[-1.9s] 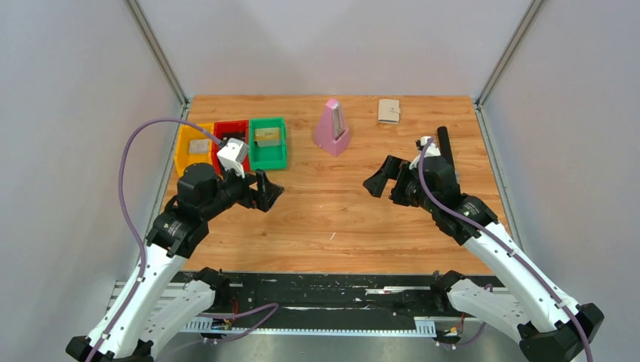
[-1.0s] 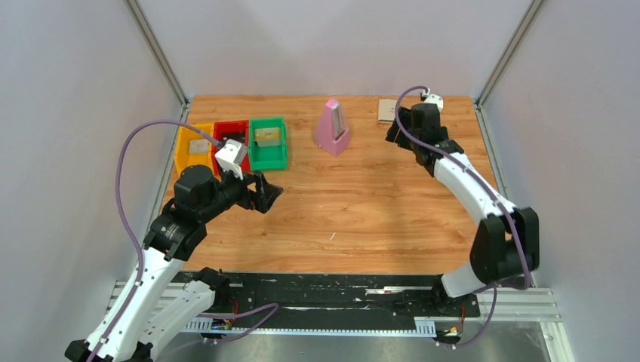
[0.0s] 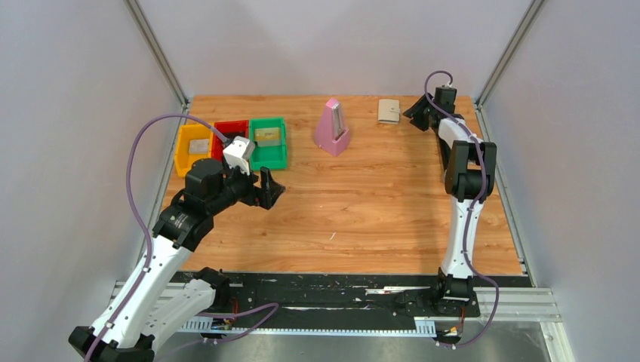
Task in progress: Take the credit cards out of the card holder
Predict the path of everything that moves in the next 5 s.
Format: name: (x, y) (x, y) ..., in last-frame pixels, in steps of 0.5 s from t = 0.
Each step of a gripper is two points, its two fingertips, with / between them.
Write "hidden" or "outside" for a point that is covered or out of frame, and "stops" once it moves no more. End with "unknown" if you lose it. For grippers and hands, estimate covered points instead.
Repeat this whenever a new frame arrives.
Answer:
beige card holder: (389, 111) (389, 111) (389, 111) (391, 120) (392, 124) (392, 124) (392, 124) (392, 124) (393, 124) (385, 154) (361, 195)
robot's right gripper: (406, 114)/(413, 121) (400, 117)/(404, 122) (399, 119)/(400, 120) (399, 135)/(399, 135) (391, 159)/(395, 162) (391, 141)/(395, 147) (396, 133)/(400, 140) (396, 130)/(399, 135) (397, 133)/(397, 134) (394, 156)/(394, 156) (350, 213)/(351, 213)

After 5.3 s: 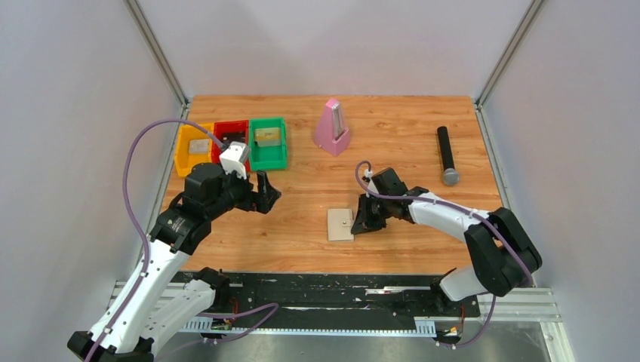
beige card holder: (341, 225) (341, 225) (341, 225) (341, 225) (341, 225) (339, 226) (336, 227) (329, 225) (324, 224) (323, 228) (321, 229)
robot's left gripper: (255, 186)/(280, 192) (252, 188)/(277, 193) (247, 187)/(273, 192) (246, 187)/(272, 192) (248, 188)/(273, 193) (261, 199)/(284, 202) (279, 213)/(296, 213) (297, 221)/(311, 219) (311, 221)/(320, 218) (317, 220)/(317, 220) (315, 222)/(315, 222)
robot's right gripper: (352, 231)/(354, 231) (352, 219)/(358, 220) (336, 218)/(344, 219) (341, 223)/(351, 223) (342, 223)/(350, 223) (345, 223)/(348, 223) (340, 224)/(343, 224) (334, 223)/(336, 223) (328, 222)/(331, 222) (335, 222)/(337, 222) (336, 221)/(345, 222)

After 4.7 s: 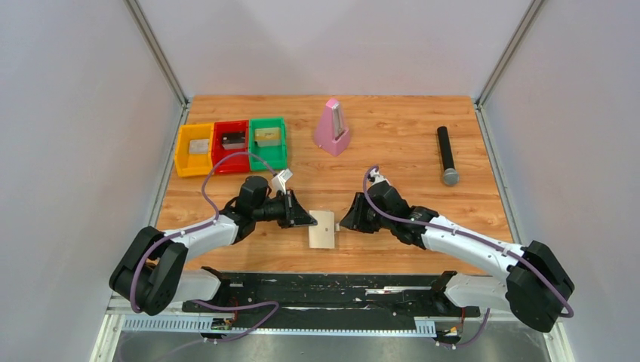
robot's left gripper: (316, 222)/(316, 222) (315, 222)/(315, 222) (315, 222)/(315, 222) (314, 222)/(314, 222) (303, 218)/(316, 217) (308, 222)/(323, 222) (312, 223)/(327, 225) (313, 225)/(313, 225) (312, 230)/(312, 230) stops

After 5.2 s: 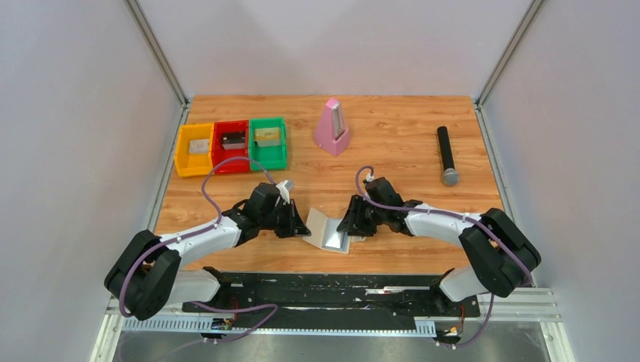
robot's left gripper: (310, 233)/(310, 233) (313, 232)/(313, 232) (314, 233)/(314, 233) (307, 236)/(314, 234) (304, 235)/(315, 232) (303, 237)/(312, 235) (310, 226)/(316, 225) (323, 233)/(326, 233) (321, 236)/(324, 235) (319, 238)/(323, 237) (325, 233)/(330, 232)
robot's right gripper: (338, 229)/(347, 232) (334, 226)/(342, 229) (325, 223)/(332, 225) (318, 223)/(323, 225) (316, 223)/(320, 225) (315, 221)/(319, 223) (311, 220)/(317, 223) (313, 219)/(319, 221) (326, 218)/(331, 220) (339, 232)/(345, 233) (339, 230)/(343, 230)

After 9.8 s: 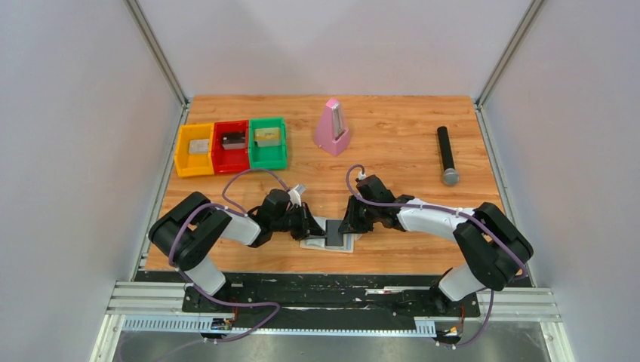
black credit card: (334, 233) (333, 233) (327, 233) (326, 233) (324, 233) stops
robot's left gripper: (327, 234)/(327, 234) (325, 235)/(325, 235) (319, 235)/(319, 235) (319, 234)/(319, 234) (316, 234)/(316, 234) (311, 233)/(311, 233) (311, 233)/(311, 233) (309, 232)/(309, 232) (309, 233)/(309, 233) (313, 231)/(313, 231) (316, 232)/(318, 232)
robot's right gripper: (340, 230)/(343, 231) (340, 230)/(343, 231) (341, 230)/(344, 230) (343, 229)/(347, 229) (330, 229)/(334, 230) (327, 230)/(331, 230) (327, 230)/(331, 230) (327, 230)/(331, 230) (319, 228)/(328, 228) stops

